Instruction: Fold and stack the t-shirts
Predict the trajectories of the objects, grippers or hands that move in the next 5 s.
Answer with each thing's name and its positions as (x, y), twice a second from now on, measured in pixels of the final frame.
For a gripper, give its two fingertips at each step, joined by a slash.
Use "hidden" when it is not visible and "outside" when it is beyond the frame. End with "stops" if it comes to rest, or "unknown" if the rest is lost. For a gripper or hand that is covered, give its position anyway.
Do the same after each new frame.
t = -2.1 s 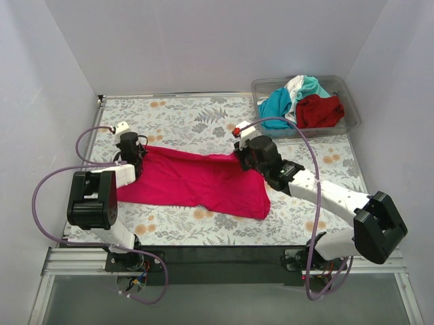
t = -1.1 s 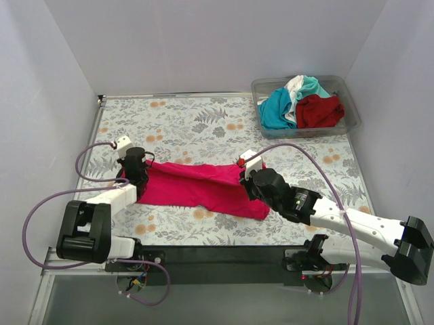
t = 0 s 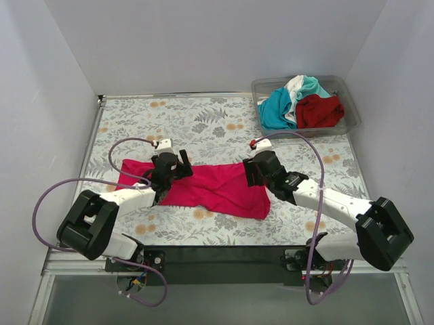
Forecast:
magenta t-shirt: (197, 188) (197, 187) (203, 184) (216, 179) (230, 178) stops
robot's left gripper: (172, 167)/(189, 164) (195, 168)/(212, 167) (204, 167)/(221, 167) (216, 164)/(234, 164) (233, 166)/(251, 167) (189, 133)/(210, 127) (168, 155)/(187, 150) (168, 154)/(182, 151) (172, 156)/(174, 156) (161, 147)/(163, 146) (149, 171)/(156, 167)
robot's right gripper: (248, 175)/(263, 170) (254, 168)/(261, 167) (256, 170)/(258, 169) (275, 163)/(277, 163) (290, 162)/(292, 162) (262, 147)/(270, 145) (250, 161)/(258, 158) (250, 162)/(259, 159) (250, 163)/(259, 160) (247, 166)/(257, 163) (240, 174)/(250, 170)

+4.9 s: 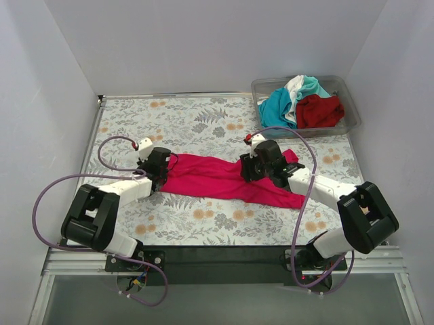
robot's left gripper: (151, 169)/(156, 167) (149, 166)/(161, 159) (157, 165)/(164, 162) (155, 168)/(157, 167) (149, 177)/(157, 172) (152, 167)/(168, 159) (163, 163)/(180, 156) (165, 162)/(182, 155) stops
robot's right gripper: (241, 174)/(250, 170) (239, 173)/(249, 169) (240, 173)/(249, 168) (240, 173)/(249, 169) (238, 174)/(247, 170) (241, 172)/(251, 167) (250, 170)/(262, 167) (253, 175)/(264, 173) (258, 173)/(260, 172) (255, 187)/(257, 186) (251, 198)/(263, 195)

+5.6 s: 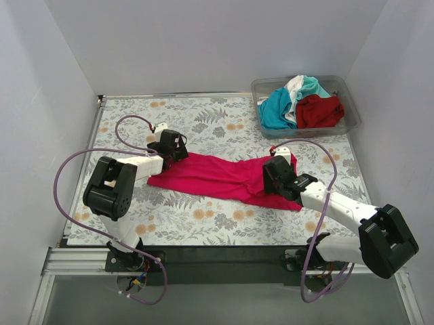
magenta t-shirt: (229, 179) (229, 179) (229, 179) (229, 179) (229, 179) (229, 179) (228, 177) (226, 176) (222, 176) (219, 175) (209, 171)
robot's left gripper: (163, 159)/(181, 152) (163, 160)/(180, 153) (161, 160)/(179, 154) (160, 161)/(178, 155) (158, 159)/(176, 152) (167, 156)/(184, 149) (161, 163)/(178, 153) (162, 169)/(179, 160) (176, 170)/(194, 164) (177, 184)/(194, 176) (176, 195)/(192, 186)
robot's right gripper: (268, 185)/(283, 184) (279, 184)/(293, 184) (280, 189)/(284, 189) (279, 194)/(282, 194) (273, 189)/(279, 188) (269, 170)/(273, 170) (277, 164)/(281, 164) (275, 164)/(279, 164) (263, 168)/(269, 167) (240, 164)/(245, 162) (220, 150)/(227, 148)

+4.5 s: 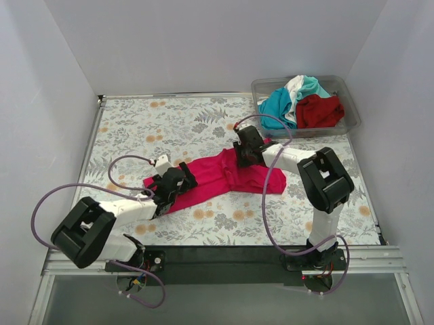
magenta t-shirt: (219, 175) (209, 171) (208, 173) (210, 173) (211, 174) (212, 176) (213, 174) stops
robot's left gripper: (177, 185)/(194, 177) (177, 195)/(192, 186) (190, 204)/(206, 196) (192, 202)/(211, 199) (201, 207)/(219, 206) (217, 210)/(233, 212) (220, 203)/(238, 205) (205, 172)/(226, 171) (182, 204)/(202, 200) (184, 223)/(202, 219) (189, 232)/(202, 228)
robot's right gripper: (238, 163)/(244, 162) (219, 149)/(225, 146) (213, 131)/(222, 127) (227, 130)/(237, 126) (227, 147)/(237, 143) (217, 133)/(227, 130) (214, 127)/(224, 124) (222, 111)/(235, 106) (237, 186)/(251, 180) (234, 213)/(247, 208) (232, 228)/(244, 224)

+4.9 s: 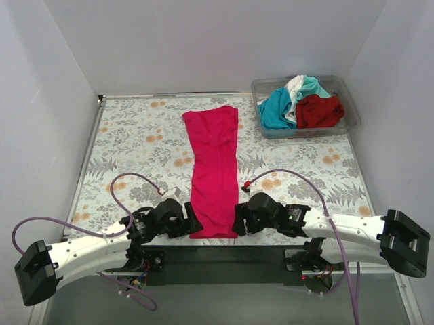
magenta t-shirt: (213, 171) (213, 171) (213, 171) (214, 173) (214, 174) (214, 174) (214, 174) (214, 172) (213, 163) (213, 155) (213, 152)
robot's left gripper: (188, 232)/(202, 228) (192, 240)/(198, 238) (195, 239)/(197, 239) (201, 249)/(203, 249) (191, 247)/(208, 245) (191, 244)/(209, 240) (198, 242)/(206, 240) (200, 240)/(202, 239) (203, 207)/(205, 206) (201, 175)/(203, 174) (200, 160)/(202, 159)
robot's right gripper: (232, 228)/(245, 224) (227, 233)/(238, 229) (231, 232)/(233, 231) (235, 232)/(236, 232) (238, 232)/(240, 232) (238, 233)/(240, 232) (238, 233)/(240, 232) (237, 230)/(239, 229) (229, 205)/(231, 204) (231, 177)/(232, 176) (227, 160)/(229, 159)

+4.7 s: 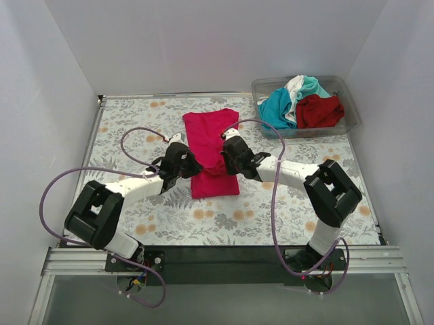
robot's left gripper: (200, 167)/(202, 167) (200, 155)/(202, 154) (183, 146)/(199, 139) (181, 183)/(197, 178) (184, 189)/(198, 185) (189, 187)/(199, 184) (194, 188)/(196, 187) (192, 189)/(193, 188) (192, 198)/(197, 197) (185, 200)/(199, 196) (193, 200)/(203, 198)
robot's right gripper: (227, 167)/(229, 166) (225, 154)/(227, 153) (227, 148)/(239, 144) (235, 180)/(248, 175) (229, 182)/(240, 177) (228, 184)/(239, 181) (233, 187)/(235, 186) (239, 187)/(240, 186) (240, 188)/(243, 187) (232, 191)/(241, 187) (232, 194)/(239, 191)

